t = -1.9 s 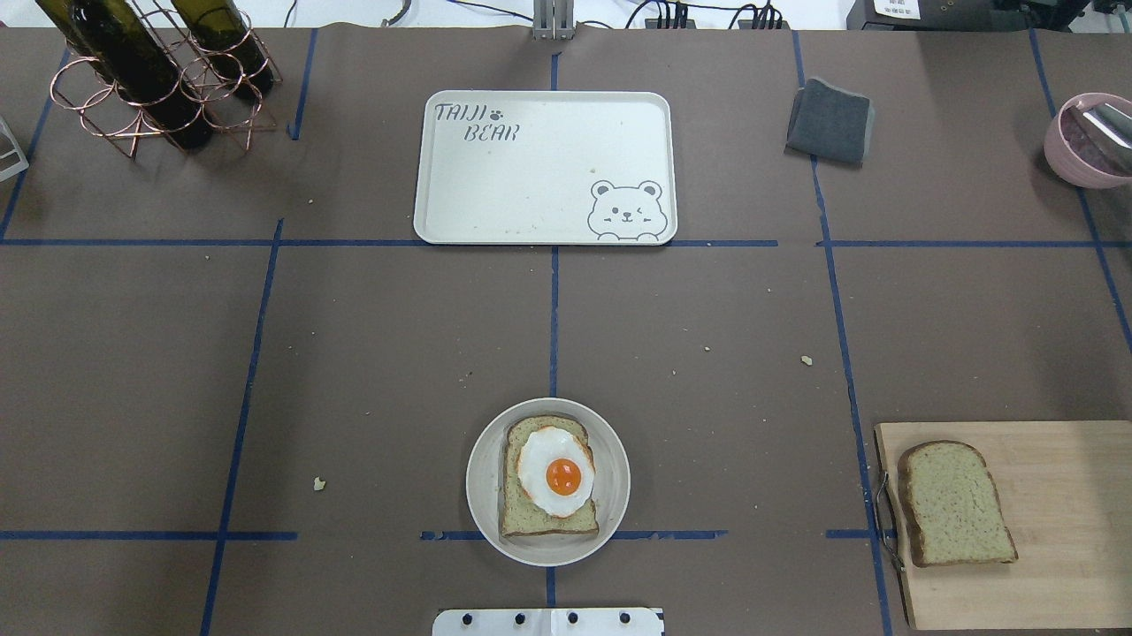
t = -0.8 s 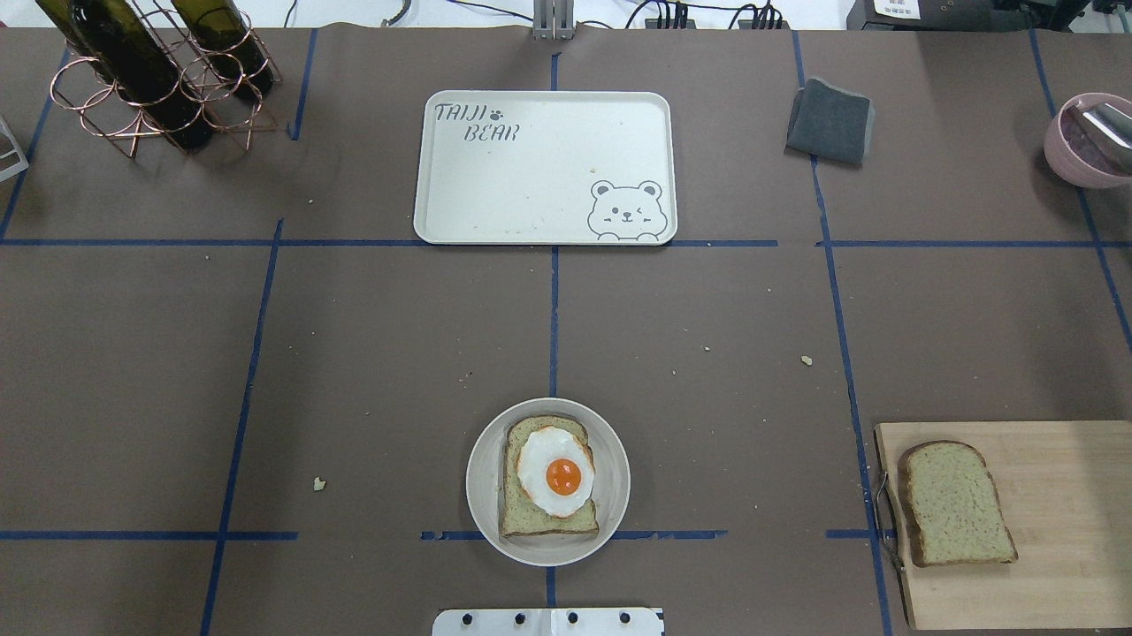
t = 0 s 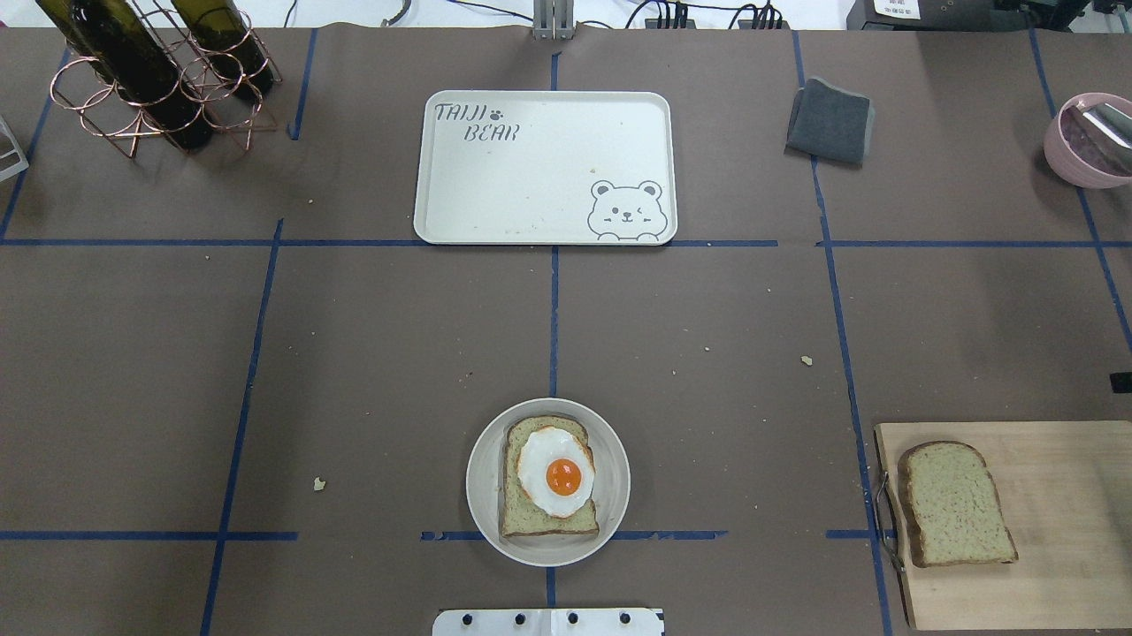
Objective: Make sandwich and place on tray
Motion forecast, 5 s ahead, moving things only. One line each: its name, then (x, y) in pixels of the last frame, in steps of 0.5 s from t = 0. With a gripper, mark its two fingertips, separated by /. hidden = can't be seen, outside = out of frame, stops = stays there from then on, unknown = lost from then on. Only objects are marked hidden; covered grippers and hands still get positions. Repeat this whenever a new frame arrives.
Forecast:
plain bread slice: (955, 505) (955, 505) (955, 505) (955, 505) (955, 505) (955, 505) (943, 508) (901, 507) (763, 477) (599, 459) (547, 471)
robot's right gripper: (1110, 384)/outside (998, 426)/(1054, 423) (978, 460)/(1028, 455) (964, 481)/(1008, 474) (961, 490)/(998, 483) (964, 493)/(991, 488) (971, 491)/(975, 490) (937, 488)/(940, 487) (808, 450)/(810, 449) (617, 435)/(619, 435) (575, 452)/(577, 452)

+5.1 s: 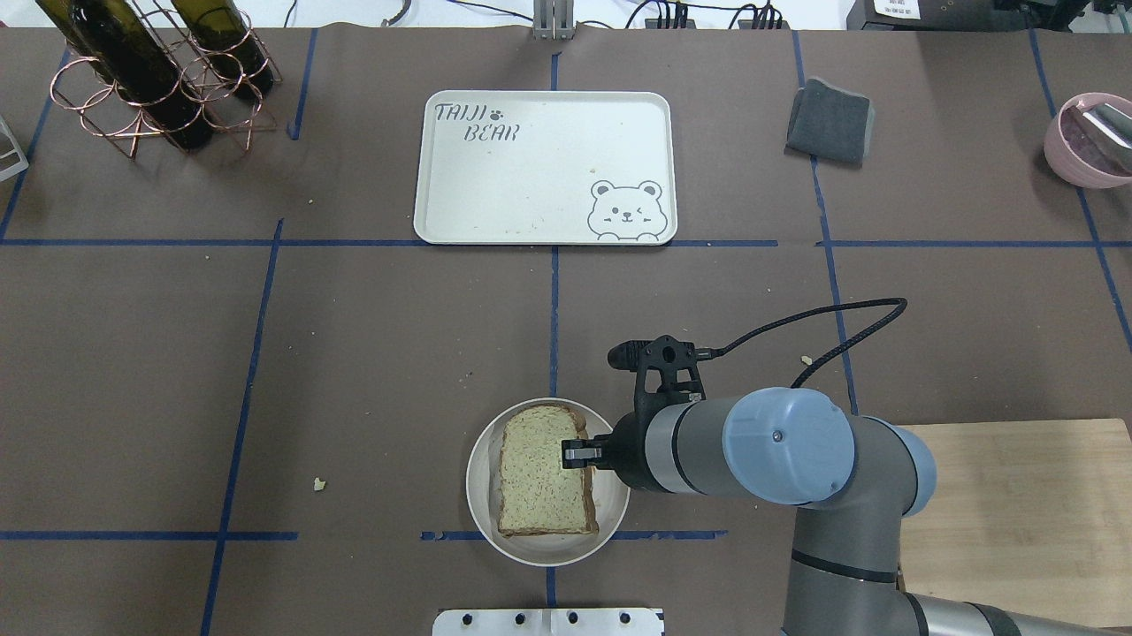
plain bread slice: (545, 472) (547, 470) (547, 468) (547, 468) (547, 468) (547, 468) (547, 468) (547, 468) (549, 477) (555, 495) (559, 480)
robot's left gripper: outside outside outside outside outside (190, 299)/(243, 316) (348, 417)/(396, 414) (434, 451)/(469, 447) (457, 497)/(487, 494) (476, 501)/(482, 500) (480, 478)/(482, 478)
robot's right gripper: (575, 454)/(578, 454) (570, 435)/(611, 434) (673, 333)/(740, 331) (905, 265)/(973, 250) outside outside outside outside stops

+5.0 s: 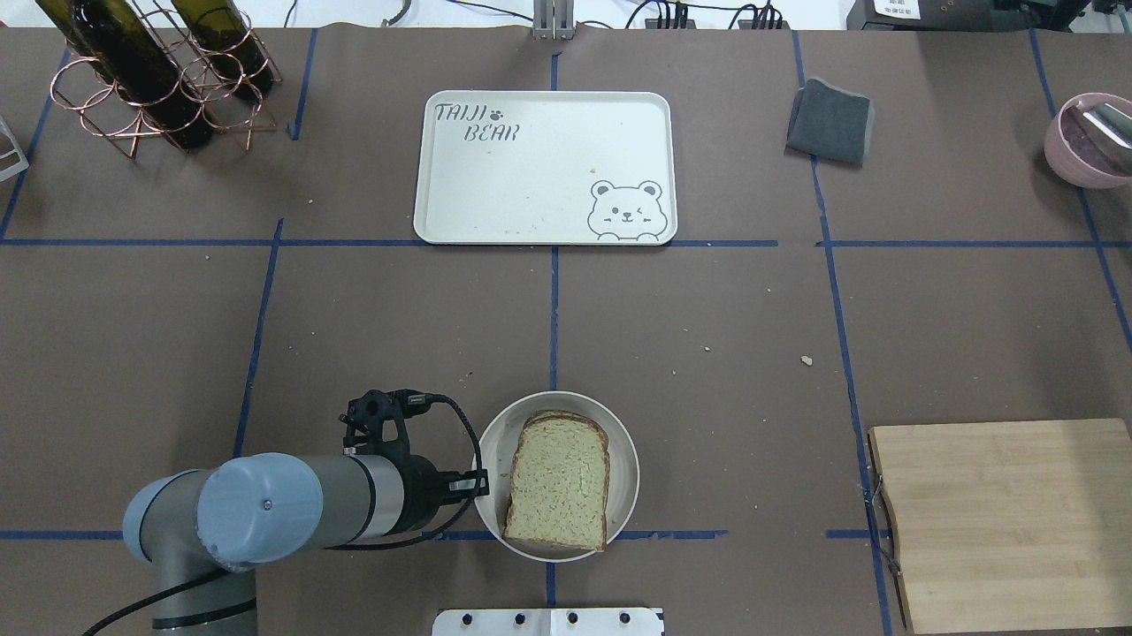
plain bread slice: (559, 484) (555, 360) (569, 216) (566, 163) (558, 161) stops
round white plate: (555, 477) (550, 360) (562, 218) (557, 165) stops
bread slice with fried egg: (557, 477) (552, 360) (566, 218) (563, 167) stops
robot's left gripper: (480, 480)/(483, 480) (475, 368)/(477, 368) (497, 216)/(500, 216) (502, 165)/(504, 165) (479, 149)/(499, 149) (356, 149)/(417, 160) (162, 202)/(222, 228) outside outside outside outside

